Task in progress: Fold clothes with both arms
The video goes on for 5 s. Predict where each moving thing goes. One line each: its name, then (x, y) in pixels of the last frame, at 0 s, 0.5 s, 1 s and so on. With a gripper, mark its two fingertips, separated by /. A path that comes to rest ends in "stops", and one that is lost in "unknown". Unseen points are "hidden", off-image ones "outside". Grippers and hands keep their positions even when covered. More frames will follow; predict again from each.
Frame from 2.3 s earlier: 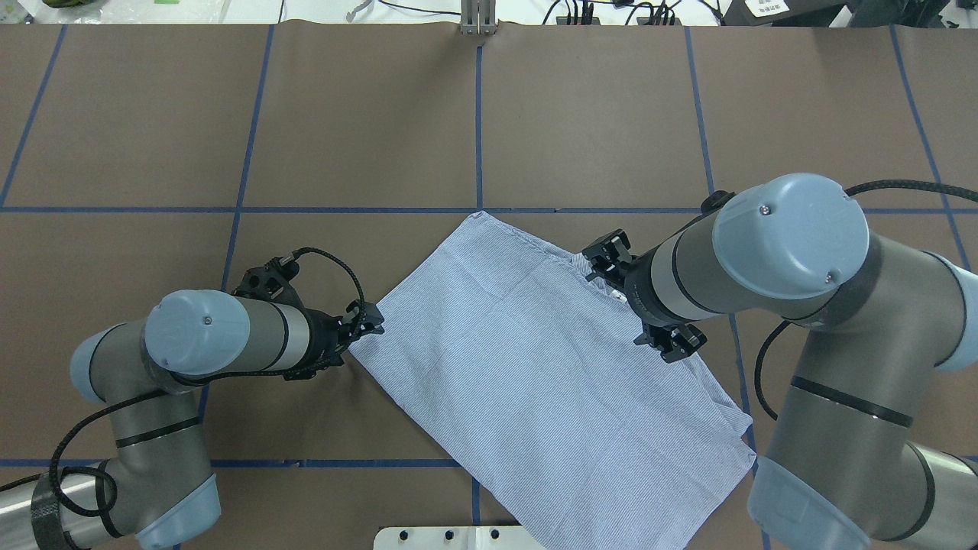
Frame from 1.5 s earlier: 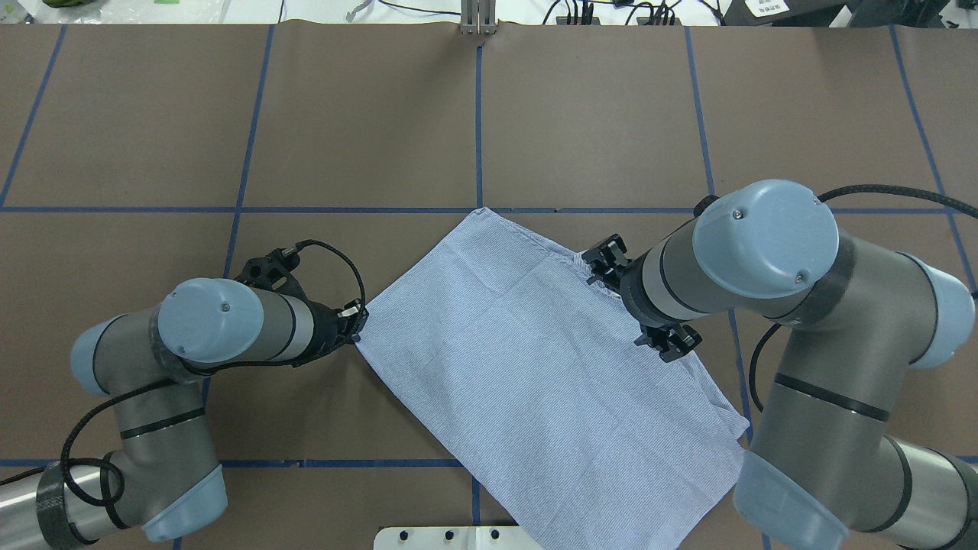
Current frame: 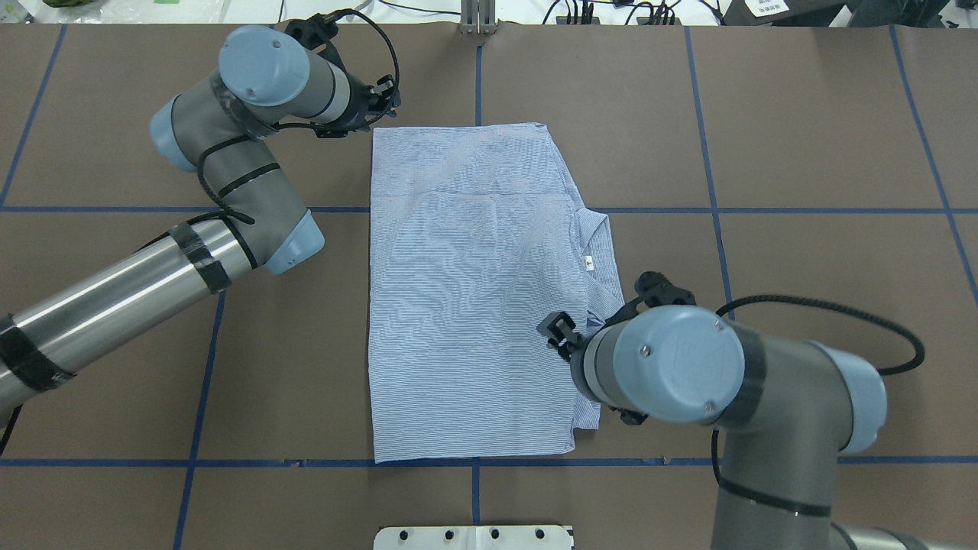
light blue striped shirt: (481, 292) (481, 292) (481, 292) (481, 292) (481, 292) (483, 295) (487, 304) (491, 312) stops
robot's left gripper: (370, 124)/(388, 114) (334, 146)/(377, 123) (331, 147)/(375, 124) (331, 149)/(375, 125) (331, 150)/(375, 126) (332, 154)/(376, 128) (346, 253)/(391, 221) (356, 395)/(401, 359) (368, 481)/(409, 447) (376, 492)/(412, 462) (388, 475)/(402, 464)
robot's right gripper: (556, 342)/(604, 391) (556, 395)/(605, 436) (546, 404)/(593, 444) (559, 396)/(587, 421) (562, 398)/(584, 418) (573, 406)/(574, 407) (581, 420)/(582, 421) stops

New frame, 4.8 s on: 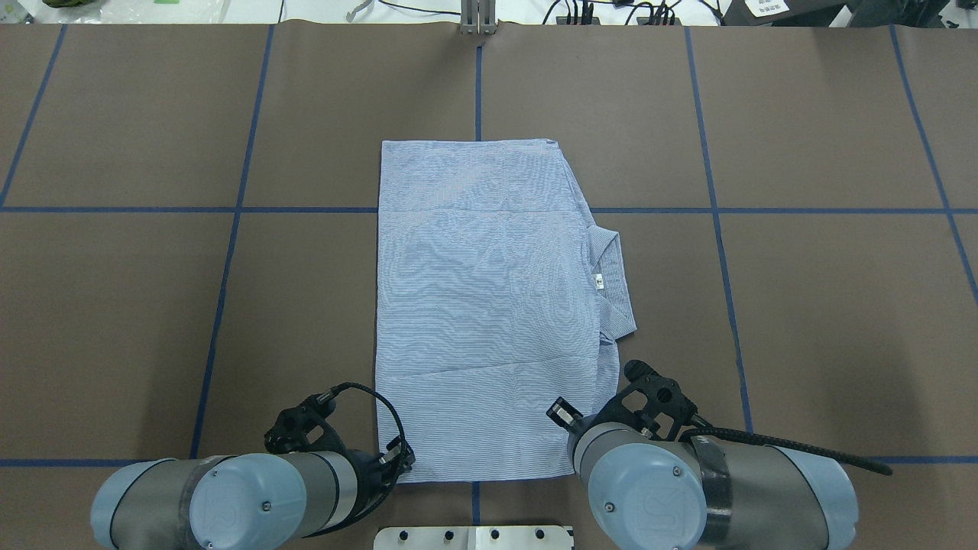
light blue striped shirt: (491, 312) (490, 309) (490, 284) (489, 260) (489, 244) (490, 237) (490, 231) (488, 226) stops
robot's left gripper: (381, 483)/(408, 461) (397, 465)/(398, 465) (397, 405)/(398, 404) (367, 293)/(368, 292) (366, 250)/(367, 249) (364, 196)/(364, 195) (369, 165)/(369, 164) (370, 152)/(371, 152) (348, 139)/(369, 117) (313, 125)/(351, 92) (204, 123)/(252, 108)
robot's right gripper: (583, 428)/(584, 428) (583, 427)/(584, 428) (599, 395)/(600, 396) (607, 325)/(608, 326) (604, 267)/(605, 268) (593, 203)/(593, 204) (570, 160)/(570, 161) (557, 151)/(558, 152) (554, 116)/(566, 129) (598, 75)/(640, 108) (731, 75)/(783, 97)

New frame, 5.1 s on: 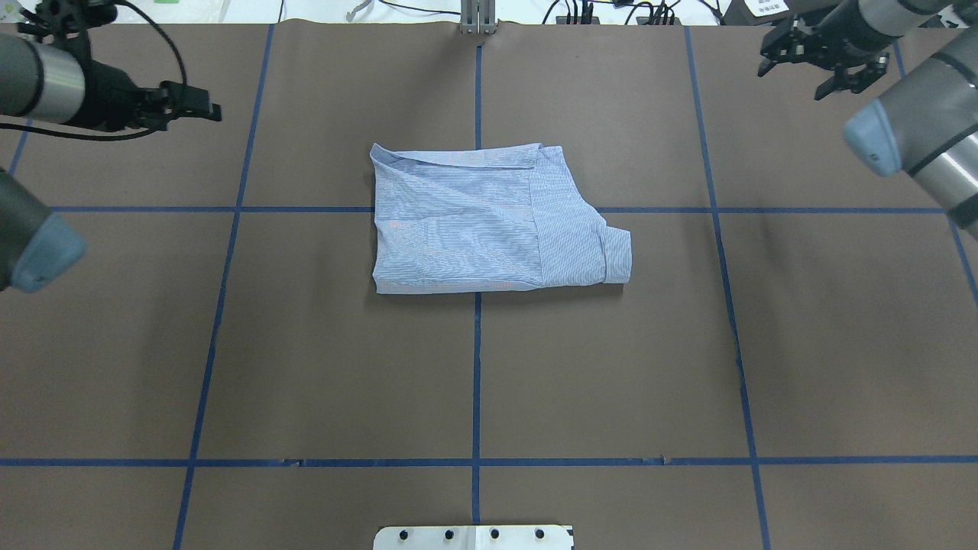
robot's left gripper: (168, 122)/(218, 114) outside/(11, 137) outside outside outside outside outside stops
robot's right gripper: (762, 76)/(815, 96) (908, 110)/(972, 112) outside outside outside outside outside outside outside stops

